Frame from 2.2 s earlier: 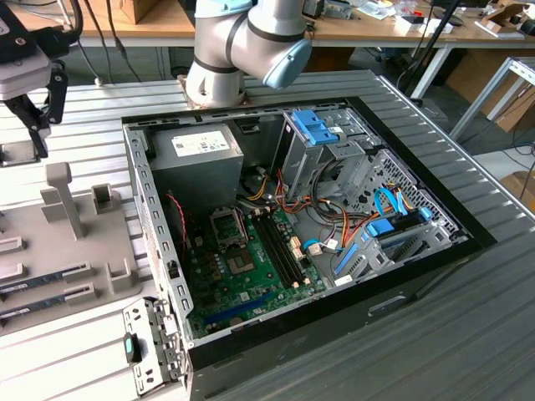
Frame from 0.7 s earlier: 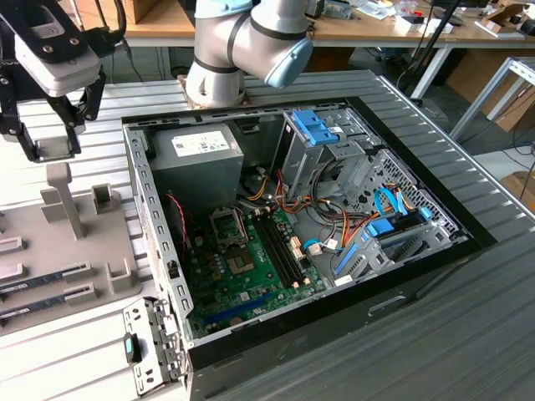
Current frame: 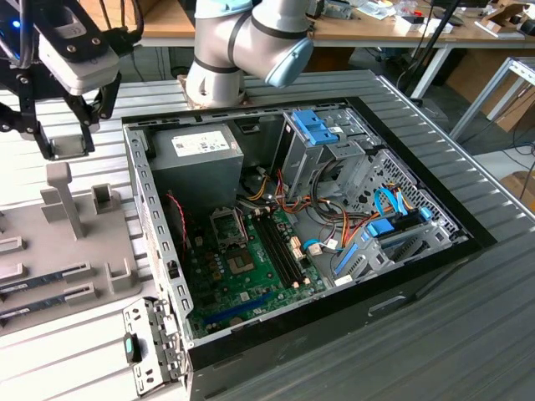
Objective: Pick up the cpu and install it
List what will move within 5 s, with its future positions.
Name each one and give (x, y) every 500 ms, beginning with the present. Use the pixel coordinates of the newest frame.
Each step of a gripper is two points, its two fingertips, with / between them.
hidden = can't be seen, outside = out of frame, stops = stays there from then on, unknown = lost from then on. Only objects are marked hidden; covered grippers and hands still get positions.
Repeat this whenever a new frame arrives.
square silver CPU chip: (68, 146) (80, 145) (92, 144) (104, 142) (115, 141) (128, 139) (140, 138) (150, 136) (159, 135) (169, 134) (179, 133)
gripper: (87, 146)/(51, 152) (97, 145)/(61, 151) (109, 143)/(74, 149) (121, 142)/(87, 147) (131, 141)/(98, 146) (144, 139)/(111, 144) (156, 138)/(124, 143) (165, 137)/(134, 141) (174, 136)/(144, 140) (183, 134)/(154, 139) (194, 133)/(165, 138)

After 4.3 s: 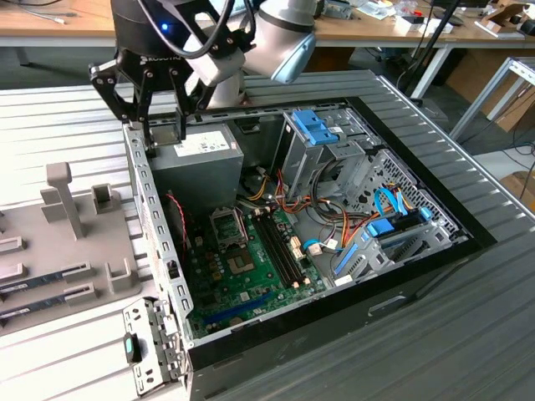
square silver CPU chip: (165, 134) (175, 133) (185, 132) (194, 131) (204, 130) (213, 129) (222, 128) (231, 127) (237, 128) (241, 128) (245, 129)
gripper: (180, 135)/(150, 139) (188, 134)/(158, 139) (199, 133)/(170, 137) (209, 131)/(181, 136) (217, 130)/(189, 135) (225, 130)/(198, 134) (233, 129)/(206, 133) (241, 128)/(215, 132) (249, 127)/(224, 131) (255, 126)/(230, 130) (258, 127)/(234, 131)

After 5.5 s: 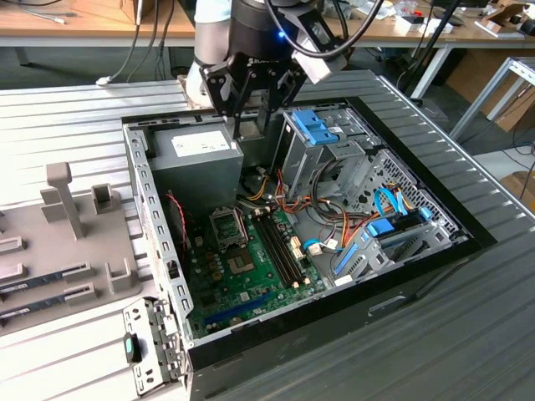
square silver CPU chip: (249, 130) (250, 132) (251, 133) (252, 135) (253, 136) (253, 137) stops
gripper: (260, 130)/(235, 134) (261, 132)/(236, 136) (262, 134)/(237, 138) (263, 135)/(238, 139) (263, 136)/(238, 140) (264, 137)/(239, 141) stops

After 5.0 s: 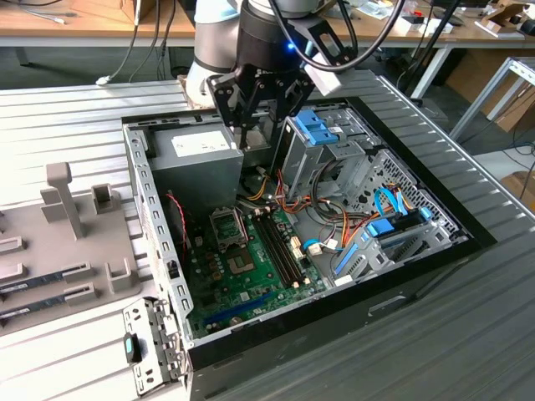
square silver CPU chip: (256, 140) (257, 140) (257, 140) (258, 140) (259, 141) (260, 141) (261, 141) (261, 143) (263, 145) (264, 148) (265, 150)
gripper: (266, 139)/(242, 143) (267, 139)/(242, 144) (268, 139)/(243, 144) (268, 140)/(244, 144) (269, 140)/(245, 145) (270, 141)/(246, 145) (271, 141)/(247, 145) (272, 143)/(248, 147) (274, 146)/(249, 151) stops

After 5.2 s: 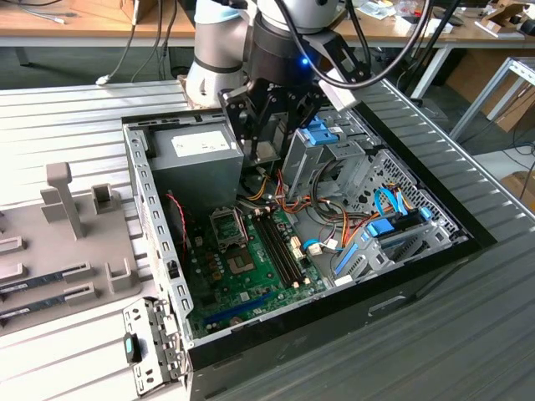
square silver CPU chip: (266, 151) (266, 153) (267, 155) (268, 158) (269, 160) (270, 163) (272, 165) (273, 168) (276, 175) (280, 182) (282, 187)
gripper: (276, 150)/(251, 155) (277, 152)/(252, 157) (277, 154)/(253, 159) (278, 156)/(254, 161) (280, 159)/(255, 164) (280, 160)/(256, 166) (282, 164)/(257, 169) (283, 166)/(258, 172) (290, 179)/(264, 185) (291, 181)/(265, 187) (292, 184)/(267, 190)

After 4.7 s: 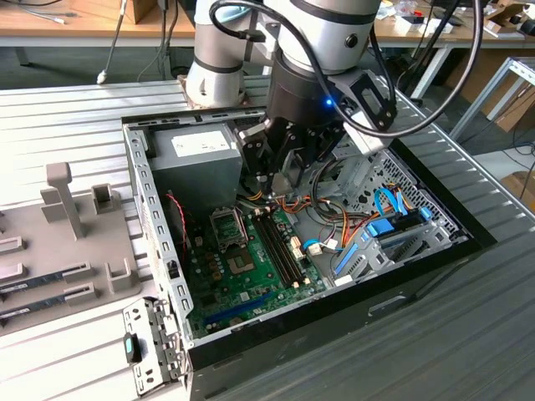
square silver CPU chip: (281, 185) (282, 188) (283, 189) (284, 192) (285, 195) (286, 198) (288, 200) (289, 203) (290, 205) (292, 208) (293, 211)
gripper: (291, 182)/(266, 188) (292, 185)/(267, 191) (293, 187)/(268, 194) (294, 189)/(269, 196) (295, 193)/(270, 199) (297, 195)/(271, 202) (298, 198)/(272, 205) (299, 200)/(273, 207) (300, 202)/(274, 209) (301, 205)/(275, 212) (302, 207)/(276, 214)

